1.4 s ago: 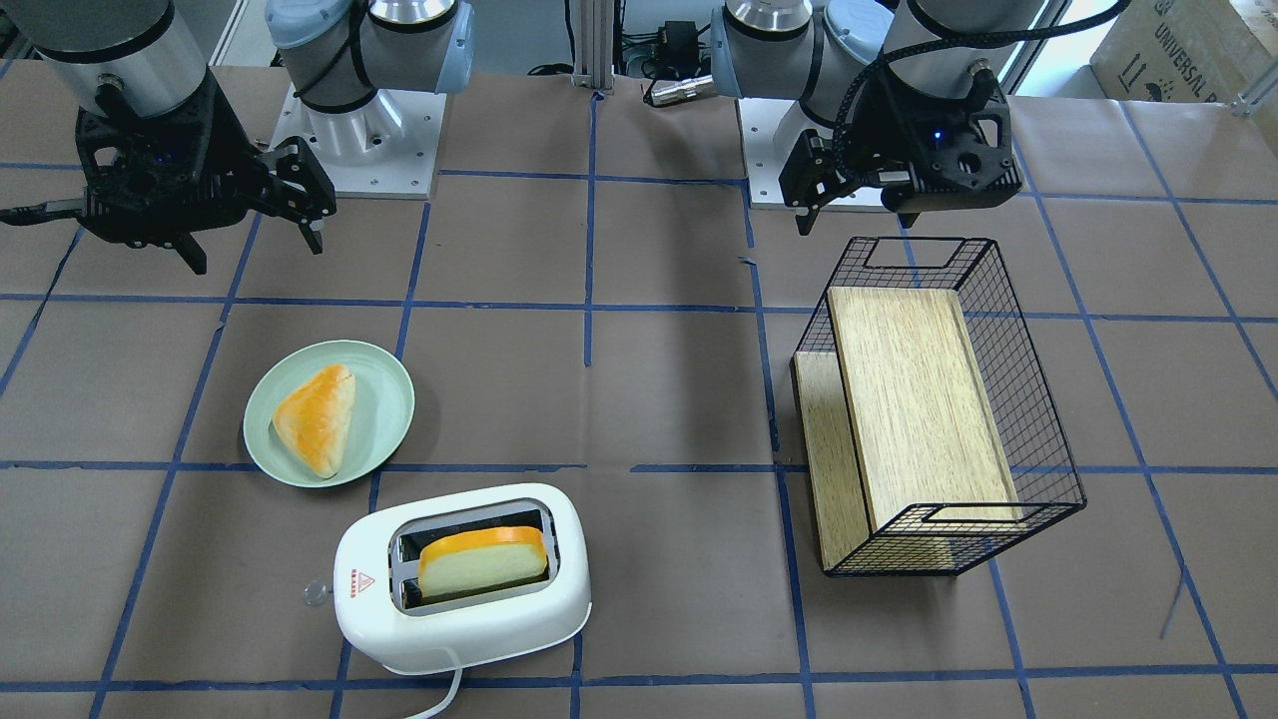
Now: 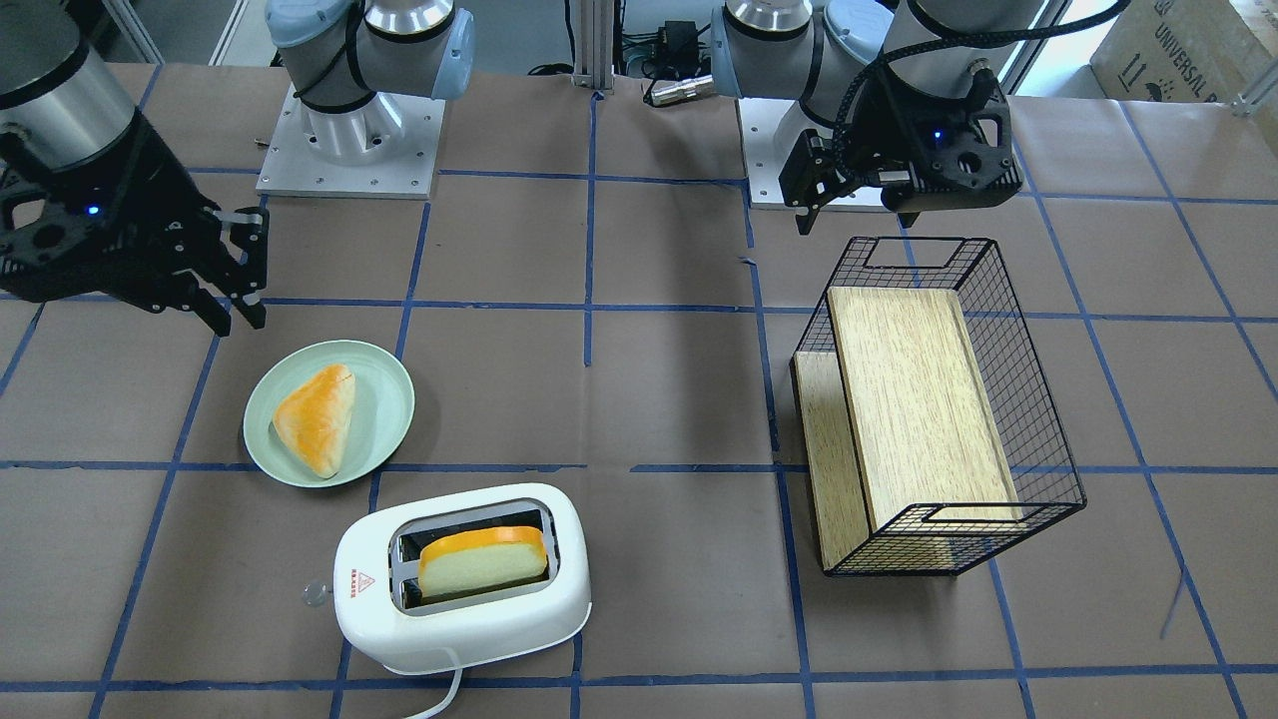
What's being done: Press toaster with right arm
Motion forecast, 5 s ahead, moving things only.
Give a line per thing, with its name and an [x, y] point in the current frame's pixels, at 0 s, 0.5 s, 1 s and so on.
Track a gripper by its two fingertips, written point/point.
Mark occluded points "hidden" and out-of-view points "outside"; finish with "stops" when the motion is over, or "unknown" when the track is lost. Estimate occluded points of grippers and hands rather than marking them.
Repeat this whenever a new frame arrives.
left gripper: [262, 326]/[224, 334] [256, 442]/[237, 452] [259, 529]/[253, 541] [283, 554]/[278, 565] [306, 579]/[302, 590] [321, 597]/[317, 607] [328, 607]/[324, 619] [335, 617]/[332, 627] [335, 623]/[330, 633] [321, 629]/[315, 641] [289, 615]/[282, 632]

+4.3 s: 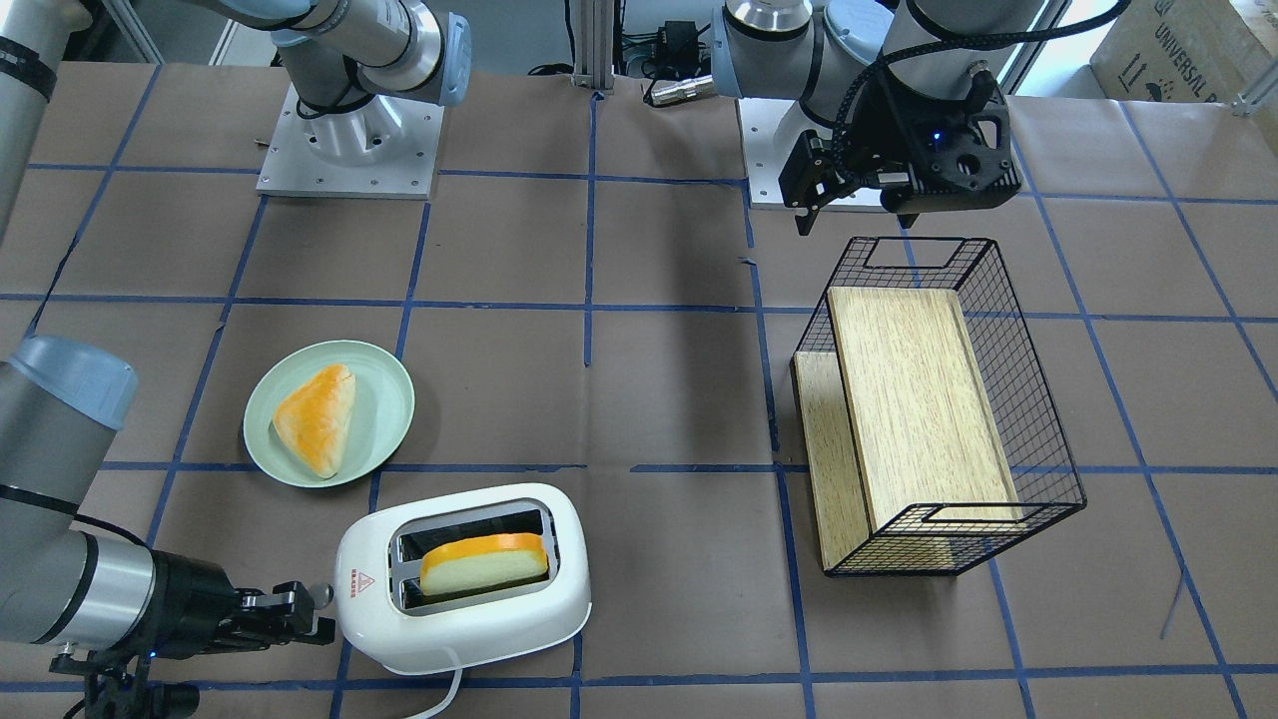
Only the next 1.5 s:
left gripper: [335, 627]/[329, 637] [289, 634]/[283, 650] [306, 549]/[296, 568] [319, 497]/[307, 519]

